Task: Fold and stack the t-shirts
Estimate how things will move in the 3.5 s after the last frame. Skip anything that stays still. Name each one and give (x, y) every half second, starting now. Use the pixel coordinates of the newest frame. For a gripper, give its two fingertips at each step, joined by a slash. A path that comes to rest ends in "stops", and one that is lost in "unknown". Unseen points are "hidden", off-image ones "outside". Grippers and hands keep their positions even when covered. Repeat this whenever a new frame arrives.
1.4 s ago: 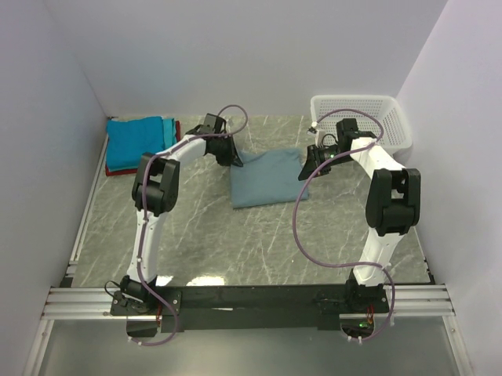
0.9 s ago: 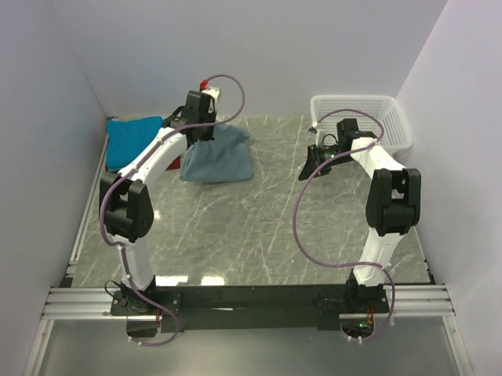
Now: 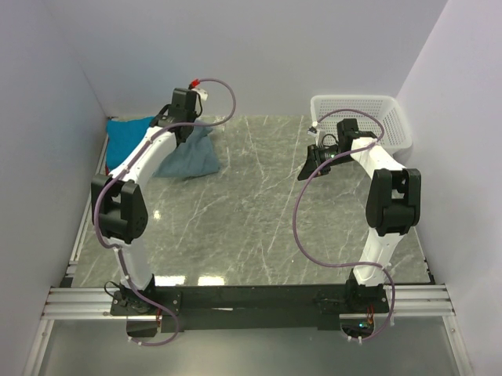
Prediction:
folded grey-blue t-shirt: (187, 152) (173, 141) (162, 132) (155, 128) (150, 128) (144, 131) (139, 135) (133, 138)
robot's left gripper: (174, 125)/(175, 126) (163, 112)/(164, 112) (154, 103)/(155, 103) (143, 96)/(144, 96) (134, 98)/(135, 98) (124, 103)/(125, 103) (96, 114)/(120, 116) (71, 87)/(99, 75)

